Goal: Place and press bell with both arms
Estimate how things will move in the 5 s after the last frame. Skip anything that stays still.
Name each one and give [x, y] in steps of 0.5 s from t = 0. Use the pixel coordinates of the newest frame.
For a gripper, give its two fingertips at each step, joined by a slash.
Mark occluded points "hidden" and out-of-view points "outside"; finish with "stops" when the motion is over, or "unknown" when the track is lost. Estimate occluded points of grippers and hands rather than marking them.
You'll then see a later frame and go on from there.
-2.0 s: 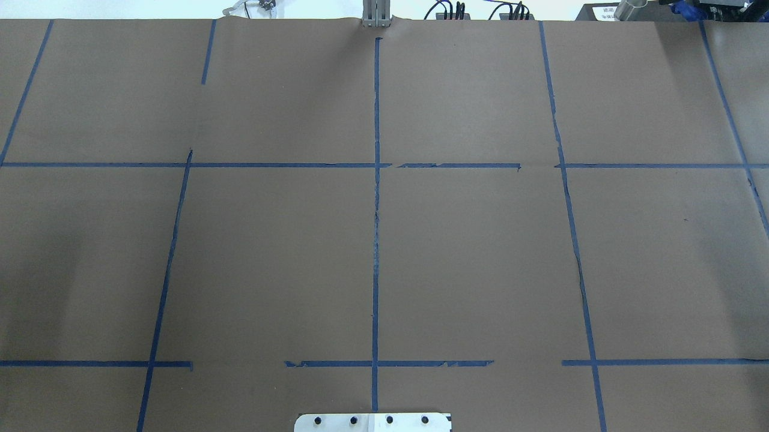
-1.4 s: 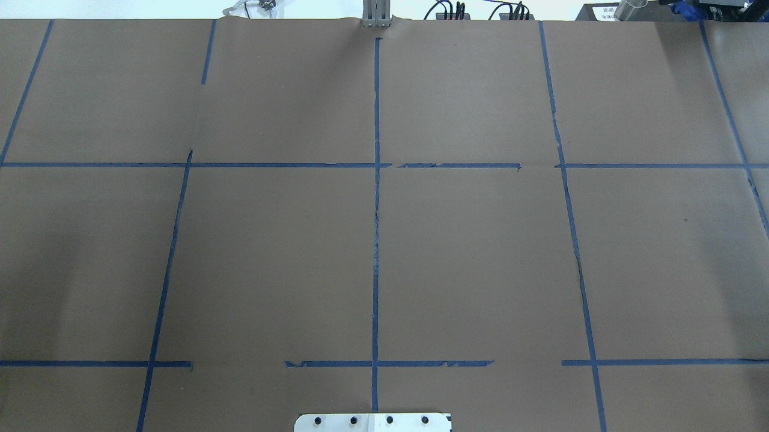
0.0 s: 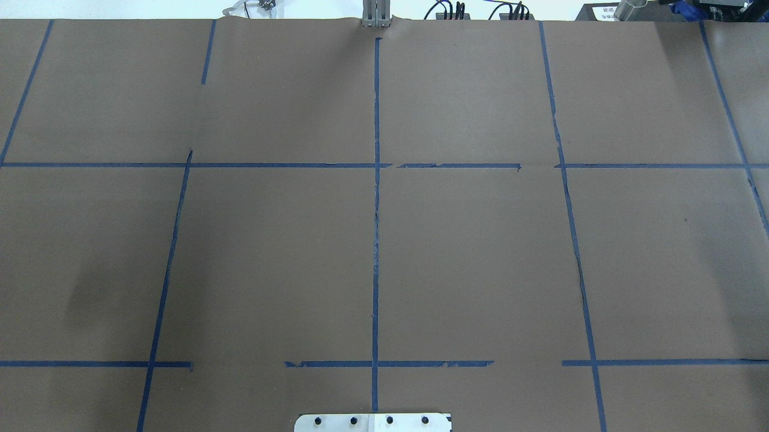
light blue call bell: hidden [124, 254] [283, 221] [370, 199] [375, 202] stops
robot's left gripper: outside [112, 247]/[144, 252] [274, 216]/[309, 216] [355, 203]/[386, 201] [365, 211]/[394, 208] [359, 202]/[394, 199] [357, 184]/[402, 181] [302, 182]/[351, 179] [205, 188]/[256, 191] [129, 211]/[179, 220] [104, 222]/[155, 232]
robot's right gripper: outside outside outside outside outside outside outside [767, 190]/outside [577, 165]/[624, 172] [427, 180]/[469, 195] [392, 184]/[398, 187]

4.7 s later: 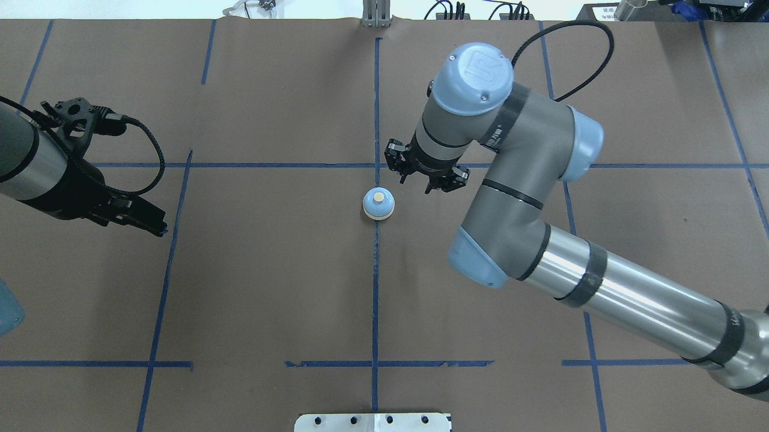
robot's left gripper: [111, 219]/[162, 228] [103, 222]/[154, 233] [103, 222]/[154, 232] [103, 222]/[154, 232] [102, 221]/[153, 232] [69, 212]/[119, 228] outside/[25, 213] outside outside outside outside
robot's right gripper: [402, 180]/[429, 191] [385, 186]/[385, 186] [378, 196]/[378, 196] [376, 201]/[376, 201] [394, 177]/[394, 177] [507, 177]/[507, 177] [654, 165]/[681, 168] outside outside outside outside

